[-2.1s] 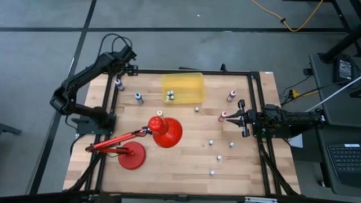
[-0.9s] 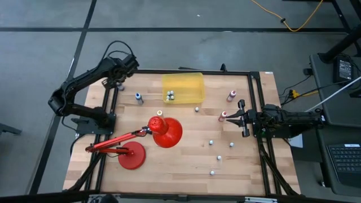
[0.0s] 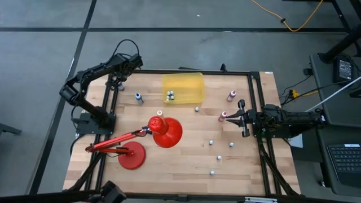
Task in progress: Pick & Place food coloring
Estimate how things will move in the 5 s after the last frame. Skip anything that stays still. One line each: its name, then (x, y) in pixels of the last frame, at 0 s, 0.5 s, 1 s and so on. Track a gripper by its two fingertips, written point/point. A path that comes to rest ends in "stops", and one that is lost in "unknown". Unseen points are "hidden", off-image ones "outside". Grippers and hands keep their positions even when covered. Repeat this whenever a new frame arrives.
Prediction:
purple food coloring bottle: (120, 85) (120, 85) (120, 85) (120, 85) (120, 85) (120, 85) (122, 81) (130, 71) (137, 61) hidden hidden
robot's left gripper: (115, 83)/(123, 77) (114, 89)/(121, 83) (114, 85)/(122, 78) (115, 87)/(121, 82) (114, 86)/(120, 81) (116, 84)/(121, 80) (117, 83)/(120, 80) (121, 77)/(125, 75) (134, 57)/(138, 57) (157, 54)/(161, 55) (168, 65)/(171, 67)

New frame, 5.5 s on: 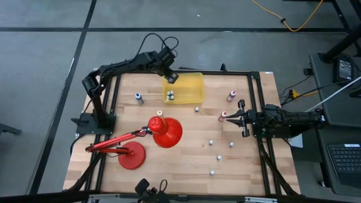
robot's left gripper: (168, 72)/(171, 74) (166, 72)/(168, 74) (166, 74)/(168, 76) (164, 75)/(168, 78) (163, 68)/(169, 73) (155, 61)/(163, 66) (148, 75)/(156, 80) (139, 85)/(147, 90) (136, 91)/(144, 97) stops

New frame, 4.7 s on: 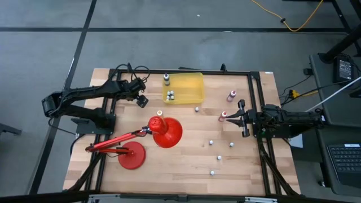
robot's left gripper: (135, 92)/(143, 98) (137, 94)/(141, 97) (139, 88)/(142, 91) (152, 75)/(155, 77) (172, 75)/(174, 78) (178, 73)/(180, 76) (178, 73)/(180, 75) (178, 74)/(181, 77) (176, 65)/(181, 70) (173, 66)/(179, 72) (162, 88)/(165, 97)

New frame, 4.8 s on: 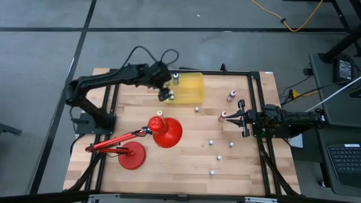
orange food coloring bottle: (161, 116) (161, 116) hidden hidden hidden hidden hidden hidden hidden hidden (172, 84)
robot's left gripper: (166, 80)/(170, 89) (159, 97)/(162, 106) (160, 106)/(164, 114) (160, 108)/(165, 116) (160, 112)/(162, 115) (165, 101)/(167, 104) (179, 89)/(181, 92) (179, 82)/(182, 85) (174, 80)/(177, 82) (172, 80)/(175, 82) (171, 73)/(175, 77)

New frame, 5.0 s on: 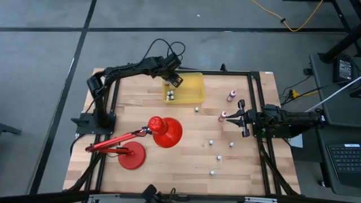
robot's left gripper: (171, 73)/(175, 77) (169, 60)/(177, 68) (142, 67)/(151, 76) (132, 79)/(141, 85) (128, 80)/(137, 87) stops
robot's right gripper: (227, 120)/(226, 118) (227, 120)/(226, 118) (227, 120)/(226, 118) (227, 120)/(226, 118) (227, 120)/(226, 118) (227, 120)/(226, 118) (227, 120)/(226, 118) (227, 120)/(226, 118) (227, 120)/(226, 118) (223, 115)/(223, 113) (215, 103)/(216, 99)

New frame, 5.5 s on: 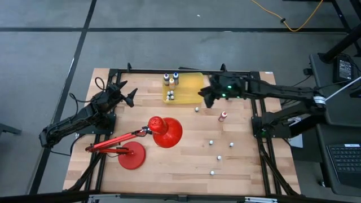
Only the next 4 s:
robot's right gripper: (198, 93)/(200, 91) (195, 100)/(197, 98) (194, 109)/(196, 107) (197, 109)/(199, 107) (194, 111)/(199, 107) (194, 111)/(198, 107) (195, 111)/(198, 107) (197, 110)/(198, 109) (199, 102)/(200, 100)

